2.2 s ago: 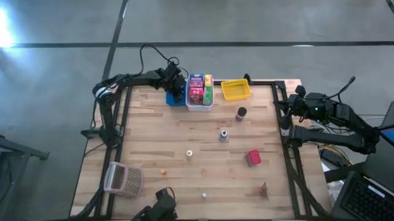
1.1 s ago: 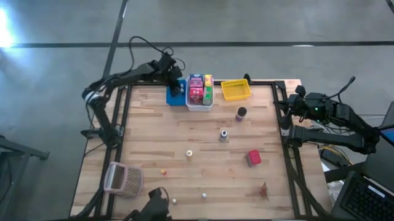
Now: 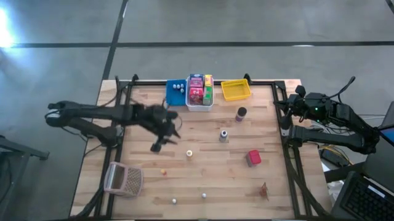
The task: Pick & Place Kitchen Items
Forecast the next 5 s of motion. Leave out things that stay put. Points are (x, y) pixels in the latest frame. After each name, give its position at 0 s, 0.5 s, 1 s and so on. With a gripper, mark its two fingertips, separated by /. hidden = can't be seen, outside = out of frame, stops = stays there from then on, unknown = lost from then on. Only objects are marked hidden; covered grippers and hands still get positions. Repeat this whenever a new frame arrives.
small white-capped bottle: (174, 201) (174, 201) (174, 201) (174, 201) hidden hidden hidden hidden (179, 170) (176, 135) (174, 100)
robot's left gripper: (180, 138)/(178, 144) (170, 176)/(166, 181) (175, 188)/(170, 195) (175, 194)/(169, 201) (177, 197)/(171, 204) (178, 199)/(173, 205) (177, 200)/(173, 204) (176, 200)/(174, 203) (178, 182)/(176, 185) (180, 130)/(180, 134) (174, 96)/(176, 99)

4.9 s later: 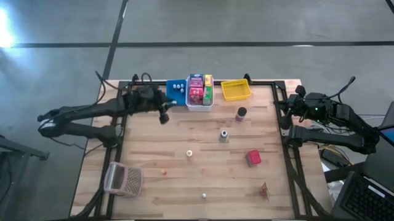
small white-capped bottle: (174, 103) (175, 91) (175, 88) (177, 90) stops
robot's left gripper: (175, 101)/(176, 104) (176, 90)/(177, 92) (175, 87)/(177, 89) (177, 89)/(178, 91) (177, 90)/(179, 92) (178, 90)/(179, 92) (176, 87)/(179, 92) (175, 98)/(176, 103) (171, 145)/(167, 152) (162, 168)/(159, 176) (166, 170)/(164, 177)

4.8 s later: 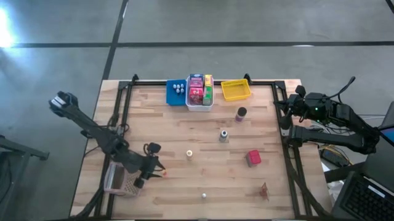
small red bottle with yellow cap: (164, 172) (164, 172) (164, 172) (164, 172) hidden hidden hidden hidden (173, 122) (171, 105) (171, 92)
robot's left gripper: (165, 169)/(162, 177) (165, 169)/(163, 175) (162, 167)/(162, 173) (163, 166)/(163, 173) (164, 167)/(164, 174) (165, 168)/(165, 175) (164, 168)/(164, 172) (165, 165)/(165, 168) (169, 136)/(170, 140) (169, 97)/(171, 100) (172, 89)/(174, 92)

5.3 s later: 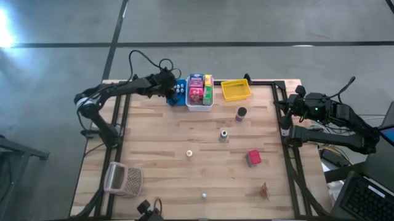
robot's left gripper: (171, 90)/(173, 92) (172, 88)/(174, 90) (171, 88)/(174, 91) (170, 86)/(174, 90) (172, 89)/(176, 93) (180, 125)/(179, 133) (180, 142)/(178, 150) (179, 151)/(177, 158) (179, 145)/(178, 152) (181, 144)/(180, 152) (182, 144)/(182, 152)

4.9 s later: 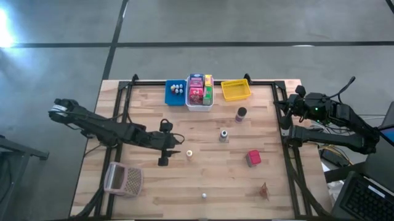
robot's right gripper: (273, 103)/(273, 103) (273, 103)/(273, 103) (273, 103)/(273, 102) (267, 95)/(267, 95) (236, 123)/(236, 123) (228, 160)/(228, 155) (216, 194)/(215, 184) (211, 202)/(211, 195) (207, 201)/(207, 193) stops

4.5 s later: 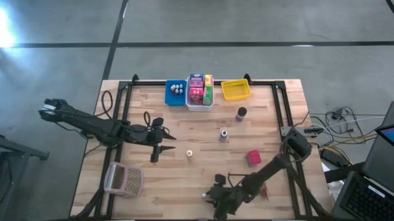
small white-capped bottle: (204, 196) (204, 196) (204, 196) (204, 196) (204, 196) (204, 196) (204, 195) (204, 191) (205, 188) (204, 184) (202, 179)
robot's left gripper: (176, 139)/(175, 147) (176, 139)/(175, 147) (176, 139)/(175, 147) (176, 139)/(175, 147) (175, 140)/(174, 148) (175, 140)/(174, 148) (175, 140)/(174, 148) (174, 140)/(174, 148) (175, 147)/(174, 155) (184, 160)/(181, 168) (197, 166)/(195, 174)
robot's right gripper: (205, 201)/(205, 195) (204, 202)/(204, 193) (203, 200)/(203, 192) (200, 202)/(200, 194) (202, 201)/(202, 195) (203, 203)/(203, 195) (205, 200)/(205, 195) (205, 199)/(205, 196) (205, 195)/(205, 192) (202, 185)/(202, 182) (199, 177)/(199, 173)

